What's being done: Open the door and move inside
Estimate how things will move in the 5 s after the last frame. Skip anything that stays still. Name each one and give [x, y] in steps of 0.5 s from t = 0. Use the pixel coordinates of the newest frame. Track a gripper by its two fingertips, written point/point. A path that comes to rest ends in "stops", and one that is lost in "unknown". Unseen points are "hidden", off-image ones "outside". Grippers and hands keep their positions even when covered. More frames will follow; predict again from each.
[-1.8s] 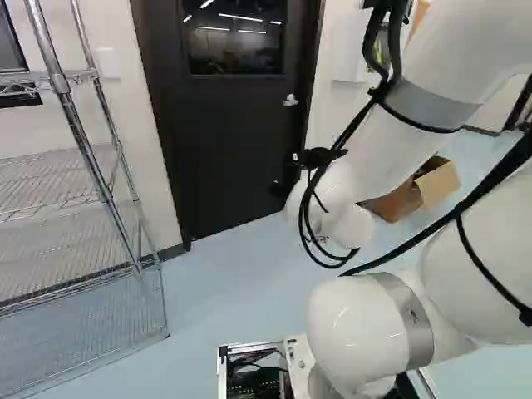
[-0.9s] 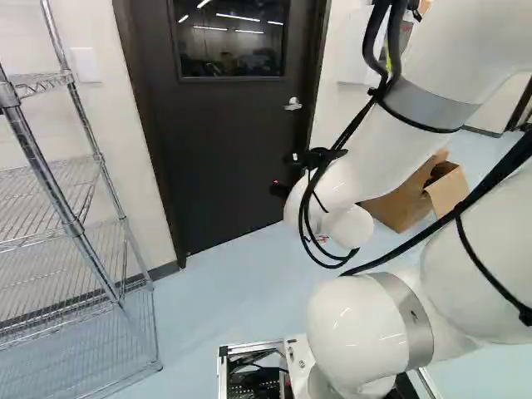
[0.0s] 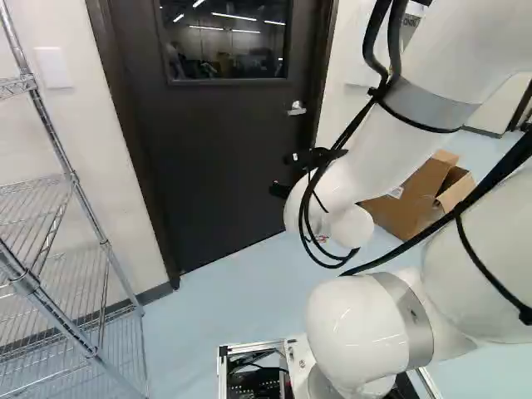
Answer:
dark door with window: [217, 119] [212, 123] [208, 127] [203, 132] [197, 136] stops
robot's right gripper: [275, 181]/[311, 179] [275, 181]/[311, 179] [275, 181]/[311, 179] [275, 181]/[311, 179] [275, 181]/[311, 179] [275, 181]/[311, 179] [274, 169]/[310, 168] [273, 154]/[307, 153] [272, 142]/[306, 141] [272, 131]/[306, 130] [270, 119]/[304, 119]

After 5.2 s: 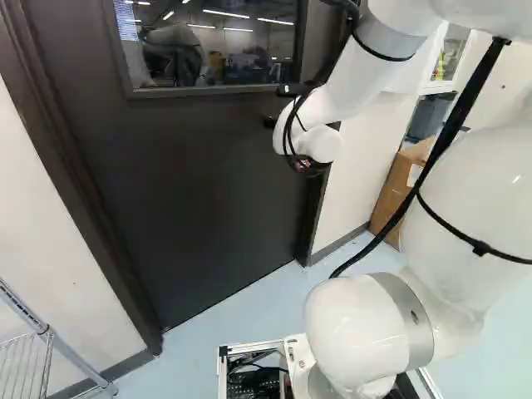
robot's right gripper: [269, 117]/[303, 117] [269, 120]/[301, 120] [268, 129]/[300, 129] [268, 138]/[299, 138] [267, 146]/[298, 146] [270, 146]/[301, 145] [274, 140]/[308, 139] [275, 130]/[309, 130] [276, 122]/[310, 122] [275, 120]/[307, 120] [275, 128]/[306, 128]

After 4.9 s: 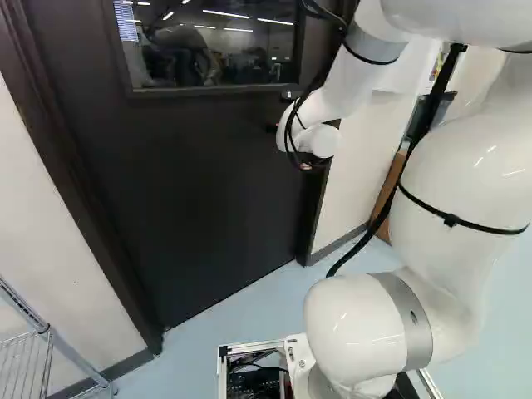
dark door with window: [194, 139] [194, 139] [193, 138] [192, 137] [190, 135] [188, 134] [185, 132] [180, 131] [176, 129] [171, 127] [170, 127]
robot's right gripper: [275, 126]/[306, 126] [274, 135]/[305, 135] [274, 143]/[304, 143] [273, 149]/[303, 148] [277, 145]/[306, 148] [270, 141]/[298, 145] [260, 139]/[287, 142] [249, 137]/[276, 140] [239, 136]/[265, 138] [228, 135]/[254, 137] [224, 135]/[250, 136]

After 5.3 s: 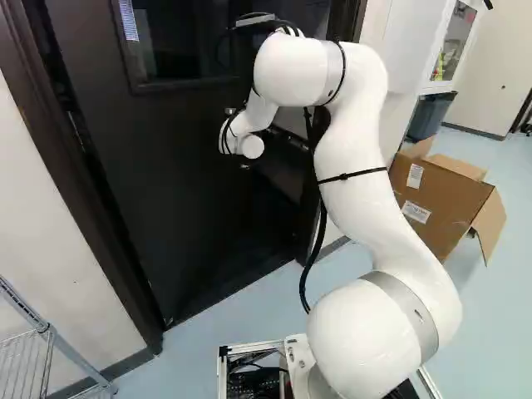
dark door with window: [169, 126] [169, 126] [169, 126] [166, 126] [163, 125] [160, 124] [156, 124] stops
robot's right gripper: [224, 135]/[250, 136] [228, 136]/[255, 138] [227, 138]/[254, 139] [216, 138]/[244, 138] [206, 137]/[233, 138] [197, 137]/[225, 137] [206, 139]/[234, 139] [213, 142]/[241, 142] [216, 146]/[246, 144] [219, 153]/[249, 148] [224, 158]/[255, 153]

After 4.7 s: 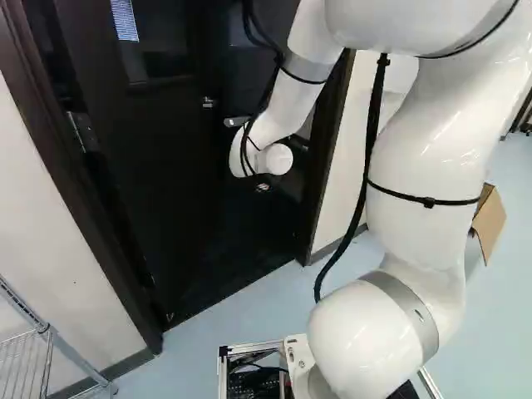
dark door with window: [153, 123] [153, 123] [153, 123] [153, 123] [153, 123] [159, 122] [164, 121] [173, 121] [197, 118] [224, 115] [221, 118]
robot's right gripper: [221, 155]/[251, 150] [227, 160]/[259, 155] [238, 163]/[271, 158] [251, 163]/[284, 159] [264, 163]/[297, 160] [270, 163]/[303, 161] stops

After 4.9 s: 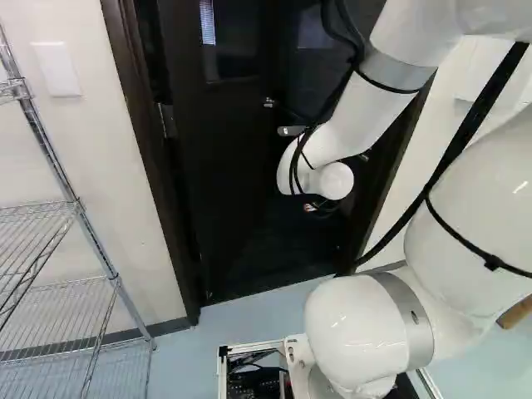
dark door with window: [221, 117] [221, 122] [224, 129] [228, 138] [230, 144] [230, 145] [227, 144] [218, 142] [207, 141] [199, 140] [190, 140]
robot's right gripper: [270, 163]/[303, 161] [270, 163]/[303, 161] [270, 163]/[303, 161] [270, 163]/[303, 161] [269, 162]/[302, 160] [266, 159]/[298, 157] [256, 155]/[286, 152] [242, 153]/[271, 148] [232, 151]/[260, 144] [225, 146]/[253, 142] [214, 145]/[242, 141]

